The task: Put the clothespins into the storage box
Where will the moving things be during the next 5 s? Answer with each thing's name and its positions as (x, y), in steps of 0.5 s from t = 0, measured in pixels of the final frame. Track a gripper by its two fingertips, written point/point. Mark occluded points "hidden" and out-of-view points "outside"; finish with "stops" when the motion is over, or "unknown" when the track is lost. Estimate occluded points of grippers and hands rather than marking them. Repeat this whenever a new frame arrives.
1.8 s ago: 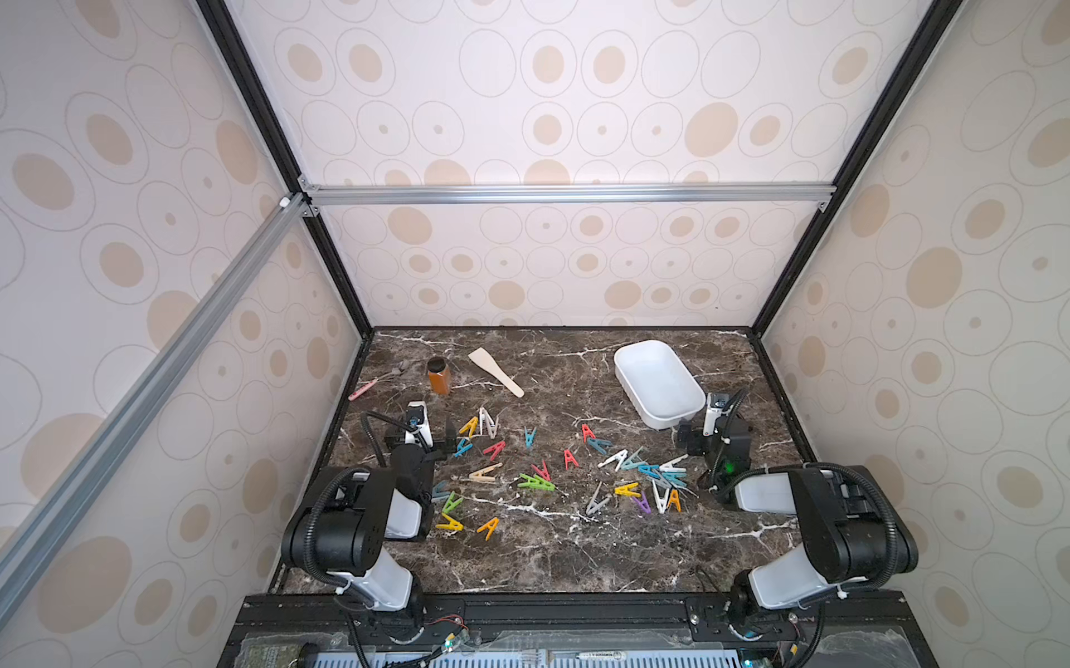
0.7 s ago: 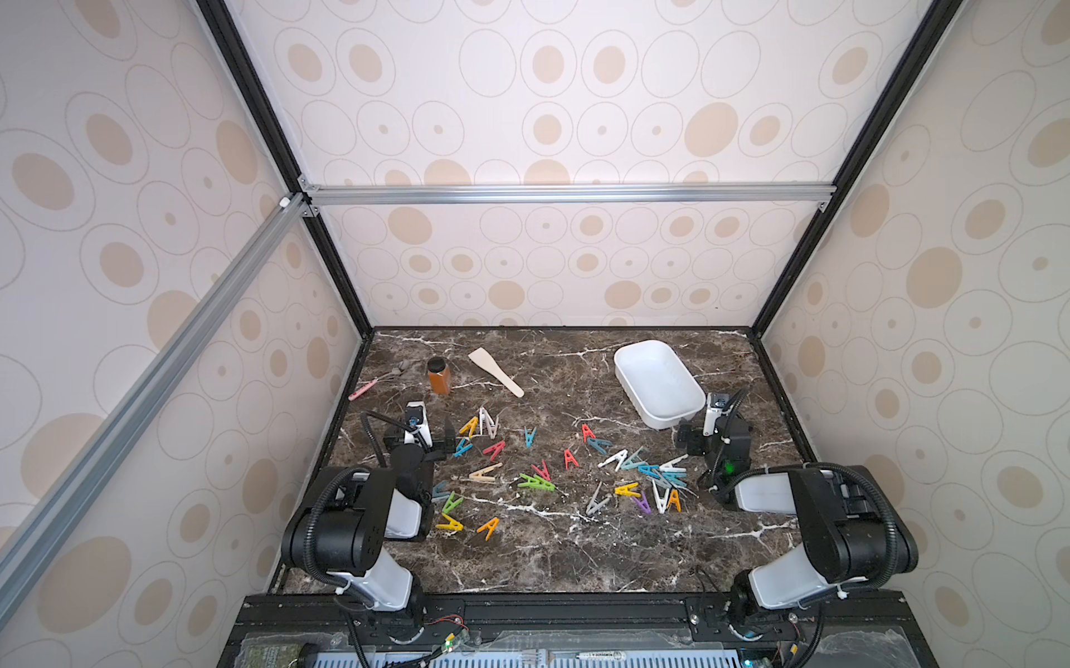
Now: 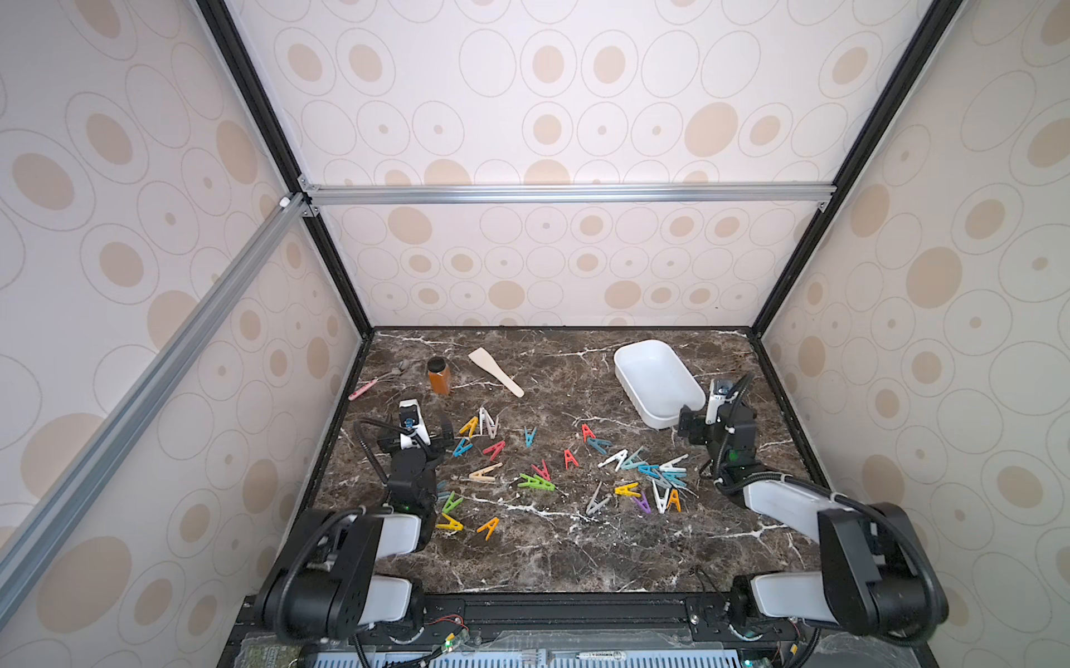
robot's left gripper: (393, 414)/(439, 407) (369, 401)/(406, 378) (452, 414)/(493, 406) (539, 455)/(581, 464) (554, 469)/(593, 477) (547, 465)/(585, 469) (554, 466)/(587, 469) (558, 470)/(589, 475) (545, 451)/(577, 454) (593, 441)/(627, 456) (580, 444)/(615, 455)
robot's right gripper: (685, 406)/(728, 409) (698, 391)/(730, 405) (616, 454)/(644, 458) (612, 475)/(627, 474) (603, 458)/(616, 457) (590, 455)/(602, 453) (592, 453)/(609, 449) (591, 452)/(602, 449) (596, 444)/(598, 444) (660, 395)/(661, 395) (648, 395)/(661, 398)

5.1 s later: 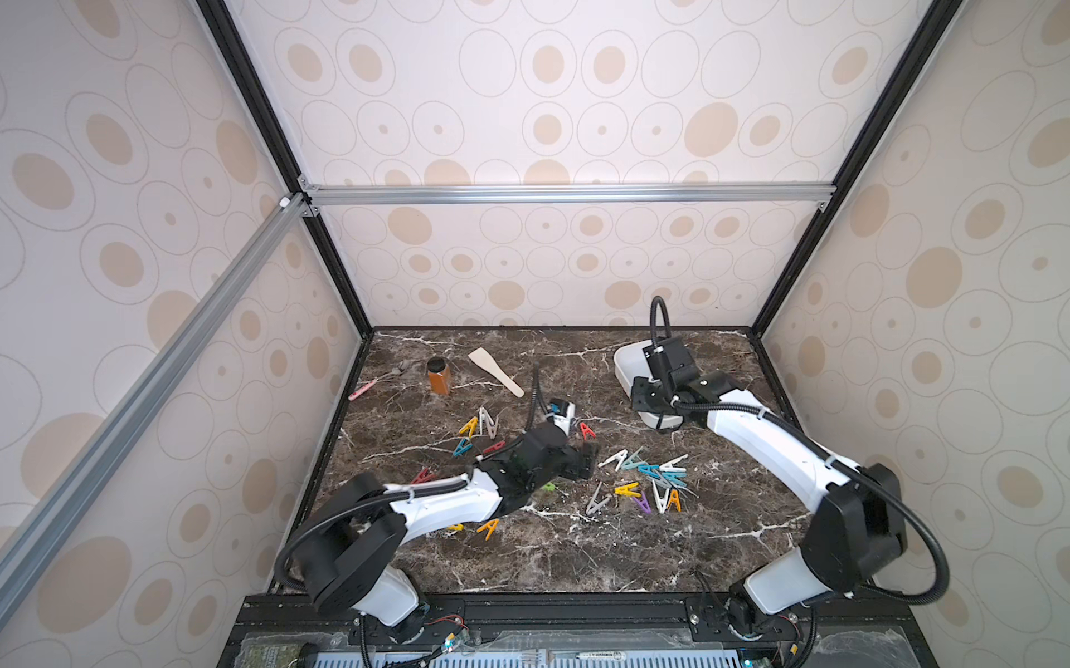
white clothespin: (615, 459) hidden hidden hidden hidden hidden (660, 412) hidden hidden hidden hidden
robot's left gripper: (563, 439)/(597, 446) (543, 460)/(577, 466) (564, 475)/(597, 483) (568, 475)/(601, 483) (569, 476)/(601, 484) (565, 458)/(599, 471) (600, 461)/(632, 478) (580, 457)/(612, 467) (567, 468)/(597, 472) (571, 472)/(601, 476) (575, 467)/(607, 476)
robot's right gripper: (634, 396)/(648, 398) (614, 466)/(628, 467) (610, 464)/(623, 466) (610, 455)/(619, 457) (611, 459)/(617, 460) (615, 433)/(618, 433) (663, 406)/(666, 407) (630, 412)/(642, 413) (621, 453)/(629, 453) stops

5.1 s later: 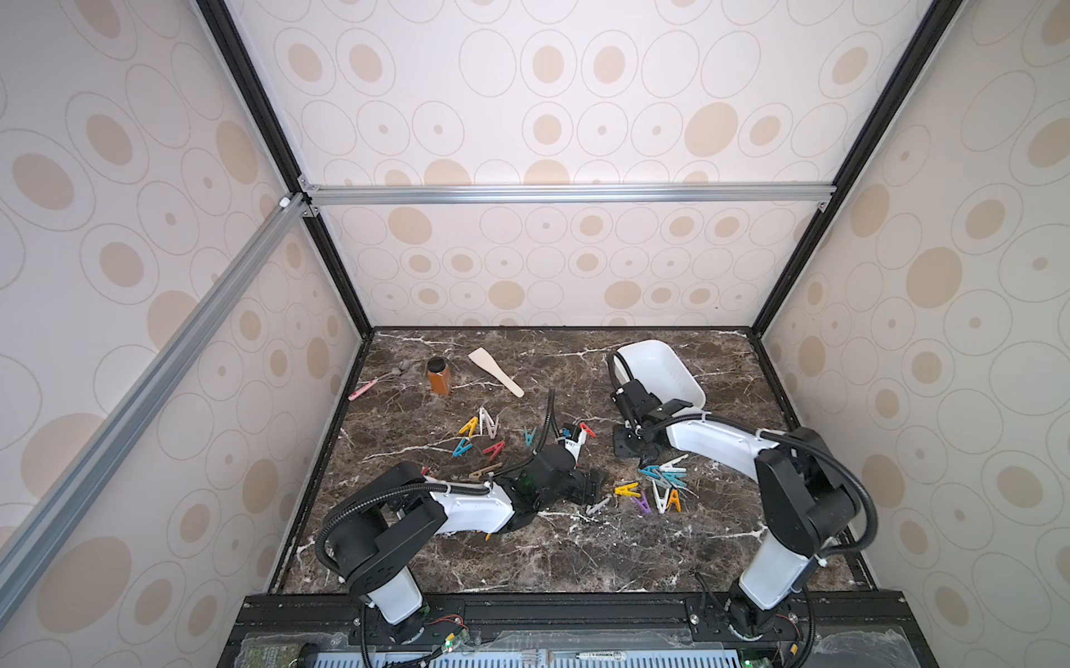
white clothespin: (660, 498) (660, 498) (660, 498) (660, 498) (643, 492) (624, 486) (638, 460) (651, 434) (665, 407) hidden (672, 407)
yellow clothespin: (627, 491) (627, 491) (627, 491) (627, 491) hidden hidden hidden hidden (595, 498) hidden hidden
robot's left gripper: (576, 466)/(608, 477) (610, 443)/(640, 460) (605, 441)/(636, 457) (564, 461)/(596, 473) (570, 464)/(602, 475) (585, 470)/(618, 488) (587, 473)/(620, 492) (583, 461)/(617, 478) (609, 458)/(641, 478) (591, 464)/(625, 482) (615, 500)/(649, 524)
robot's right gripper: (626, 447)/(628, 447) (658, 394)/(660, 394) (654, 403)/(665, 406) (658, 477)/(680, 484) (611, 480)/(632, 483) (616, 475)/(631, 475) (611, 479)/(616, 479) (631, 430)/(633, 430) (661, 393)/(672, 397) (647, 449)/(665, 450) (660, 499)/(679, 500)

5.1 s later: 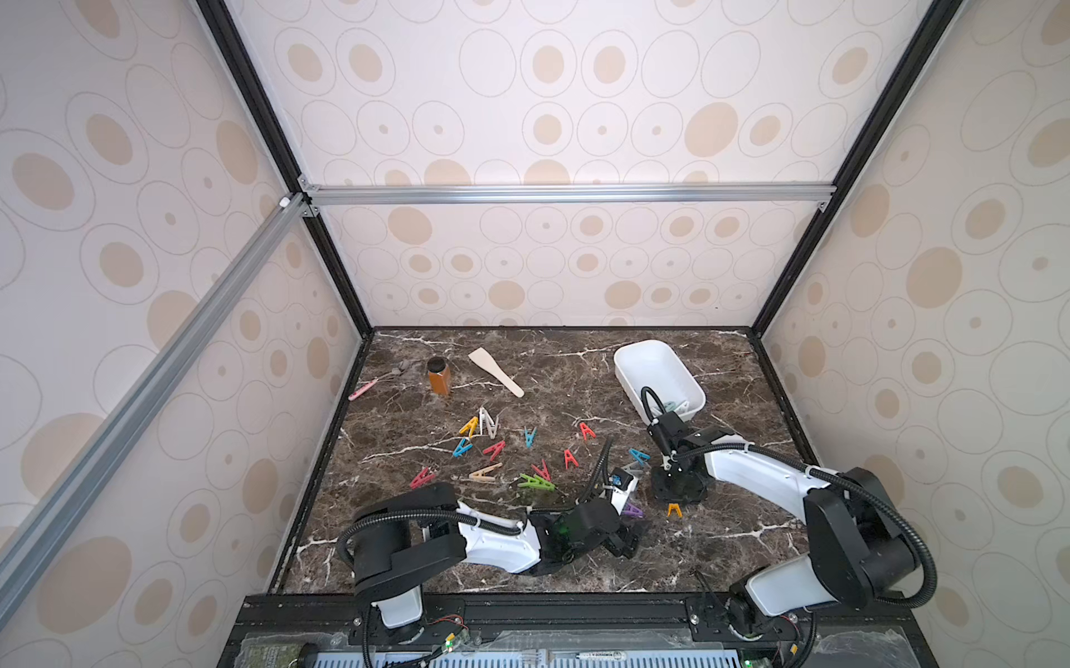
orange clothespin: (674, 506) (672, 506) (663, 490) (669, 411) hidden hidden hidden hidden hidden hidden hidden
robot's left gripper: (617, 499)/(650, 524) (617, 500)/(650, 524) (597, 483)/(631, 501) (618, 452)/(652, 473) (608, 451)/(641, 472) (559, 465)/(593, 480) (547, 465)/(581, 475) (541, 466)/(576, 476) (542, 466)/(577, 476) (585, 445)/(619, 464) (601, 453)/(634, 474)
robot's right gripper: (659, 499)/(678, 500) (666, 506)/(676, 507) (654, 488)/(660, 489) (670, 398)/(676, 400) (663, 390)/(679, 393) (621, 457)/(635, 454) (586, 440)/(596, 439) (582, 440)/(586, 440) (591, 438)/(591, 438) (646, 401)/(647, 401) (665, 407)/(676, 412)

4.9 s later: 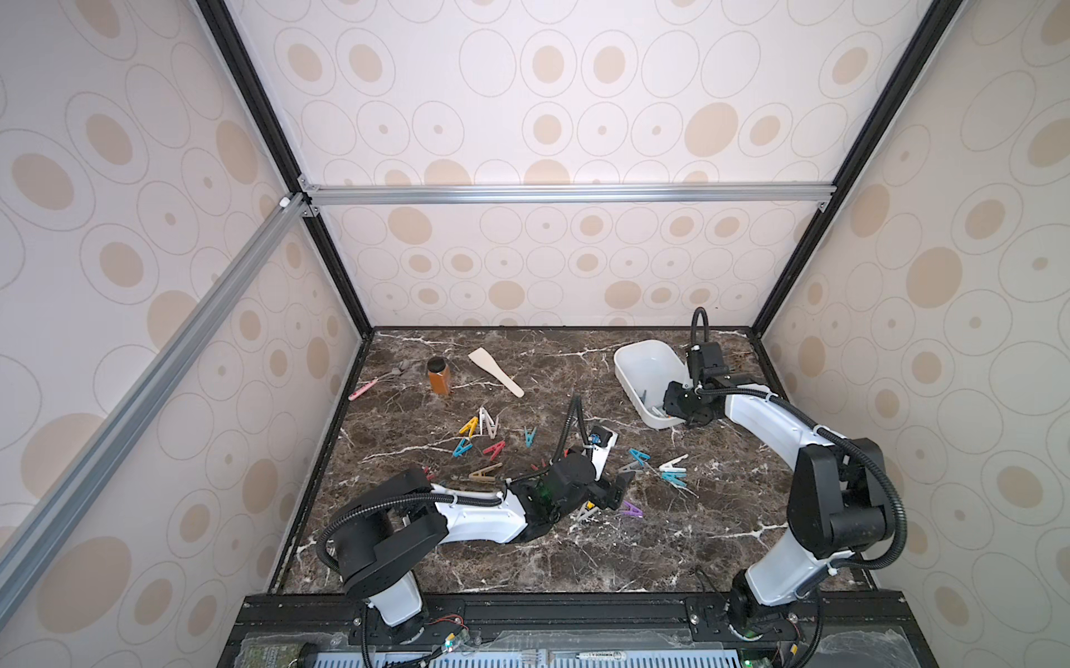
white clothespin: (672, 466) (672, 466) (672, 466) (671, 466) (665, 459) (665, 432) (664, 404) (664, 404) (664, 404) hidden (664, 404)
teal clothespin: (674, 479) (674, 479) (674, 479) (675, 480) (680, 484) (680, 484) (680, 484) (680, 484) (679, 486) (671, 463) (664, 404)
robot's left gripper: (601, 453)/(634, 474) (590, 443)/(625, 462) (608, 477)/(640, 502) (611, 478)/(643, 503) (610, 470)/(643, 493) (638, 460)/(670, 486) (609, 455)/(642, 477) (615, 478)/(647, 500) (616, 477)/(648, 499) (605, 464)/(639, 484) (577, 461)/(611, 473)
robot's right gripper: (666, 407)/(675, 410) (647, 429)/(660, 431) (664, 457)/(682, 463) (668, 454)/(674, 457) (663, 439)/(664, 440) (666, 393)/(674, 397) (671, 434)/(686, 439) (668, 471)/(682, 476) (673, 476)/(680, 479) (667, 443)/(668, 443) (668, 390)/(669, 391)

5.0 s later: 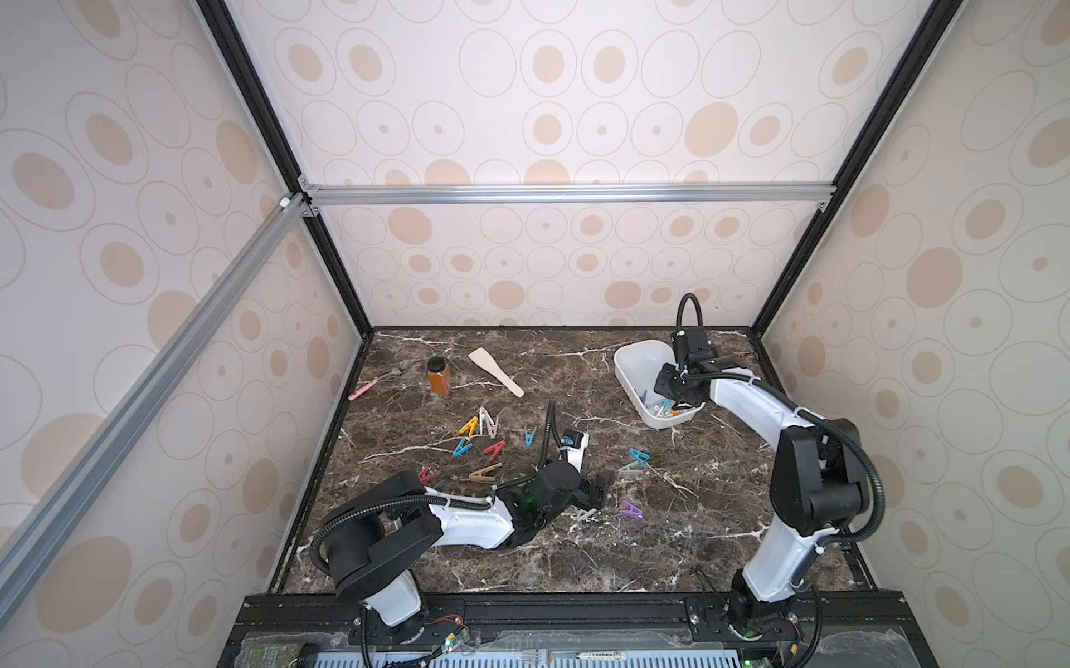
red clothespin: hidden (570, 458) hidden (572, 461) (603, 445) (656, 418) (677, 406) hidden (677, 399) stops
robot's left gripper: (577, 461)/(611, 473) (549, 443)/(586, 450) (500, 458)/(539, 460) (507, 463)/(544, 466) (513, 460)/(549, 463) (580, 448)/(615, 461) (598, 451)/(633, 467) (579, 446)/(616, 460) (546, 452)/(584, 461) (560, 460)/(595, 469) (569, 451)/(604, 461)
robot's right gripper: (668, 390)/(669, 391) (623, 391)/(636, 392) (563, 460)/(577, 457) (559, 457)/(570, 454) (567, 457)/(573, 456) (639, 403)/(645, 404) (668, 394)/(678, 397) (632, 411)/(647, 412) (616, 478)/(630, 477) (623, 511)/(641, 509) (633, 505)/(643, 503)

